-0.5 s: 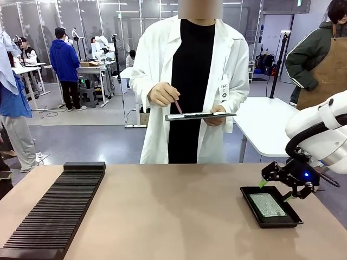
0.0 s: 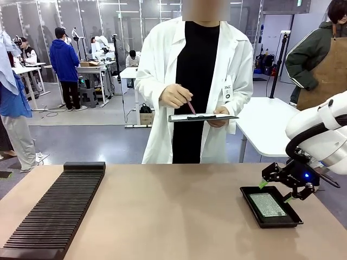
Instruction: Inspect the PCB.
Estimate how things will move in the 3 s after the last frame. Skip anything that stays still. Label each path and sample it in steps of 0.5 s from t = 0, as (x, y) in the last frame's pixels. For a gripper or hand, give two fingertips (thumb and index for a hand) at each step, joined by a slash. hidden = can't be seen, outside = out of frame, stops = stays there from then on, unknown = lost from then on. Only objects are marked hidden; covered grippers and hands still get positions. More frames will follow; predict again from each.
black clipboard with paper: (202, 118) (192, 121) (185, 125) (187, 128) (186, 129) (184, 119) (183, 113)
pink pencil: (188, 101) (160, 100) (138, 100) (142, 101) (155, 100) (167, 101) (175, 101)
hand on the left: (192, 95)/(190, 101) (162, 94)/(164, 100) (138, 94)/(143, 100) (141, 96)/(146, 101) (154, 95)/(157, 102) (170, 102)/(168, 106) (181, 106)/(174, 108)
hand on the right: (214, 112)/(208, 121) (204, 115)/(201, 122) (196, 116)/(195, 123) (196, 117)/(195, 124) (198, 117)/(195, 125) (202, 112)/(194, 121) (205, 109)/(194, 118)
robot's right gripper: (284, 200)/(262, 186) (284, 200)/(262, 186) (284, 198)/(263, 184) (309, 195)/(293, 172) (339, 212)/(340, 184) (331, 213)/(338, 185) (335, 212)/(341, 185)

